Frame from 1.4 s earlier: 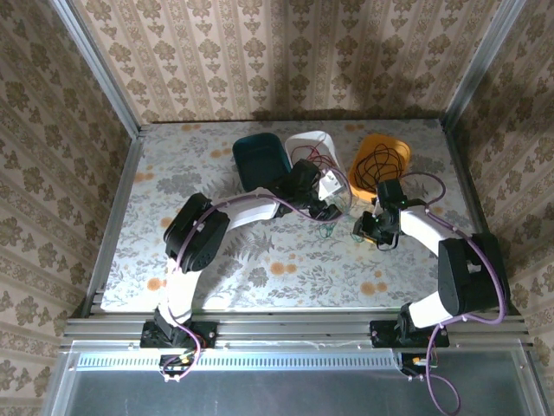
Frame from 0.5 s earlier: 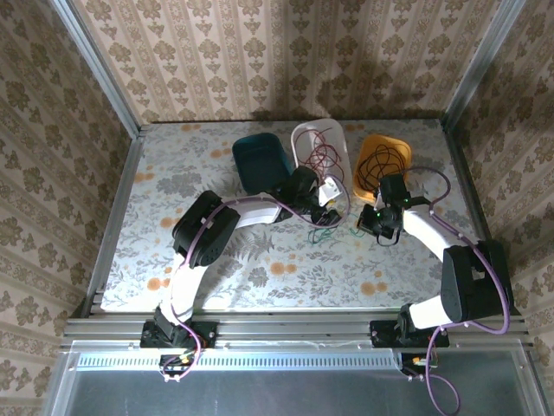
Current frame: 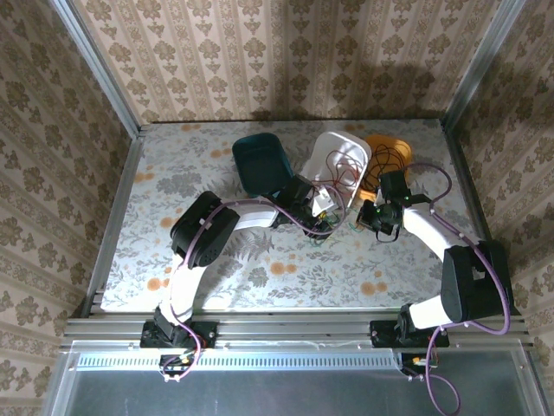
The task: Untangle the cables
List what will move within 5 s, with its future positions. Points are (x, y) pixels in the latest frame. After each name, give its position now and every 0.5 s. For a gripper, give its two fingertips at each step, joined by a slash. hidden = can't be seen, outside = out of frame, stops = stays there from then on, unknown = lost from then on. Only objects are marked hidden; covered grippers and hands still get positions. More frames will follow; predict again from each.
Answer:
white plastic bin: (336, 169) (333, 165) (329, 162) stops
red cable: (343, 179) (337, 175) (331, 172) stops
green cable: (339, 227) (340, 222) (341, 217) (350, 216) (373, 221) (394, 225) (366, 181) (329, 160) (285, 157) (267, 160) (268, 167)
green cable: (319, 232) (321, 228) (323, 224) (320, 220) (310, 219) (300, 218) (305, 231) (306, 237) stops
green cable: (320, 235) (322, 231) (324, 228) (321, 224) (312, 222) (303, 219) (309, 237) (311, 245) stops
robot's left gripper: (324, 216)/(332, 230) (324, 212)/(332, 226) (324, 209)/(330, 221) (310, 215)/(310, 215) (288, 212)/(288, 213) (288, 213)/(288, 214) (296, 219)/(300, 225) (238, 175)/(263, 178) (185, 183)/(211, 176) (193, 186)/(218, 180) (192, 175)/(218, 170)
robot's right gripper: (360, 222)/(360, 222) (356, 201)/(357, 201) (354, 198)/(355, 199) (367, 210)/(368, 211) (395, 222)/(396, 222) (411, 227)/(412, 227) (422, 194)/(423, 194) (322, 154)/(323, 154) (294, 149)/(294, 149) (275, 162)/(276, 162) (284, 163)/(284, 164)

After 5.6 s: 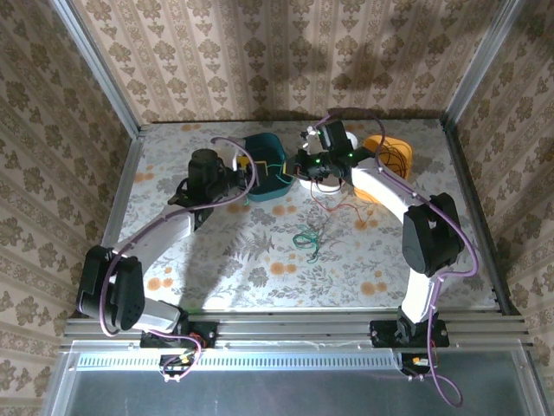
red cable: (328, 172) (328, 172) (328, 172) (328, 172) (328, 172) (328, 172) (328, 172) (328, 169) (326, 163) stops
green cable: (268, 176) (271, 170) (271, 174) (273, 160) (264, 165) stops
robot's left gripper: (249, 159)/(265, 163) (253, 163)/(269, 168) (260, 164)/(271, 169) (262, 157)/(263, 158) (251, 140)/(253, 139) (246, 144)/(266, 141) (235, 170)/(255, 164) stops
robot's right gripper: (285, 170)/(285, 170) (287, 161)/(287, 161) (284, 168)/(284, 168) (288, 162)/(298, 167) (328, 154)/(340, 163) (331, 168)/(344, 175) (341, 197)/(359, 201) (353, 210)/(355, 211) (358, 192)/(358, 192) (354, 133)/(355, 133) (352, 151)/(352, 151)

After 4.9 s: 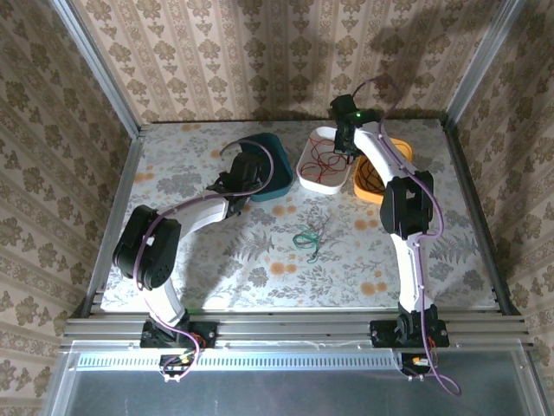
green cable: (306, 239) (306, 239) (306, 239) (306, 239) (306, 239) (306, 239) (306, 239) (306, 239) (307, 236) (310, 227) (313, 217)
robot's left gripper: (232, 172)/(252, 166) (235, 173)/(254, 167) (239, 170)/(259, 165) (241, 170)/(261, 166) (242, 171)/(262, 166) (240, 172)/(260, 167) (241, 172)/(262, 168) (248, 169)/(268, 166) (282, 195)/(297, 205) (267, 197)/(284, 203) (275, 201)/(292, 211)
robot's right gripper: (352, 150)/(353, 151) (338, 160)/(338, 160) (340, 162)/(340, 162) (355, 152)/(355, 152) (353, 150)/(353, 149) (329, 161)/(330, 160) (333, 162)/(337, 160) (333, 154)/(349, 153) (312, 217)/(328, 214) (303, 230)/(316, 226) (311, 223)/(311, 223)

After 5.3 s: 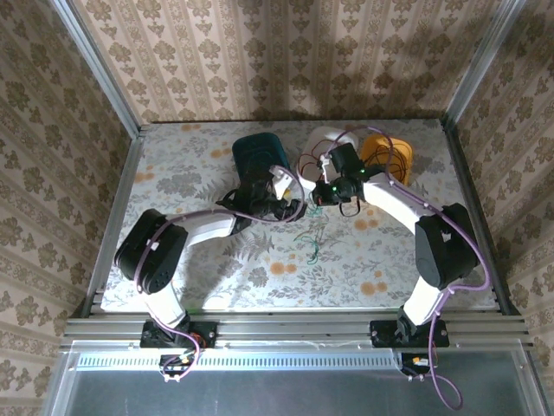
green cable: (315, 211) (309, 201) (314, 196) (318, 192) (317, 191) (274, 162) (263, 157) stops
green cable: (311, 247) (311, 247) (311, 247) (311, 247) (311, 247) (311, 247) (311, 247) (311, 248) (310, 250) (310, 237) (310, 223)
robot's left gripper: (290, 192)/(306, 204) (297, 187)/(298, 188) (299, 190)/(305, 195) (306, 189)/(308, 191) (304, 191)/(304, 191) (265, 167)/(265, 167) (244, 152)/(262, 153) (287, 200)/(300, 212) (285, 202)/(299, 215) (285, 209)/(298, 225) (297, 206)/(306, 218)
robot's right gripper: (315, 200)/(315, 199) (314, 190)/(314, 190) (321, 182)/(321, 182) (324, 176)/(324, 176) (329, 172)/(330, 172) (325, 161)/(342, 166) (311, 207)/(328, 206) (312, 252)/(327, 247) (316, 255)/(327, 251) (319, 251)/(319, 251) (312, 223)/(312, 223)

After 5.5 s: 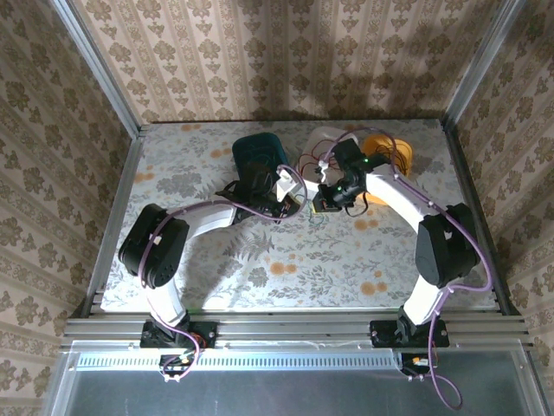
green cable: (310, 210) (315, 203) (308, 182) (282, 155) (262, 154) (262, 157) stops
robot's left gripper: (300, 206)/(301, 207) (299, 202)/(300, 203) (297, 200)/(297, 200) (263, 162)/(264, 162) (243, 159)/(244, 159) (242, 163)/(247, 161) (249, 164)/(264, 155) (238, 143)/(259, 138) (170, 172)/(203, 166) (150, 205)/(180, 200) (158, 205)/(188, 202)
robot's right gripper: (315, 211)/(316, 211) (336, 193)/(336, 193) (339, 187)/(340, 187) (318, 184)/(329, 187) (321, 187)/(333, 190) (322, 189)/(334, 192) (325, 187)/(337, 190) (348, 178)/(361, 183) (372, 183)/(402, 192) (376, 195)/(406, 198) (370, 194)/(399, 194)

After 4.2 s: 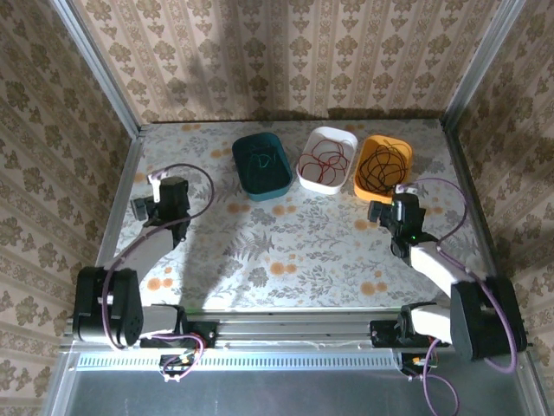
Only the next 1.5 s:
robot's left gripper: (140, 200)/(171, 192) (156, 196)/(186, 193) (161, 199)/(191, 196) (161, 198)/(191, 195)
robot's right gripper: (378, 203)/(409, 209) (373, 197)/(403, 198) (369, 194)/(399, 194) (369, 193)/(398, 193)

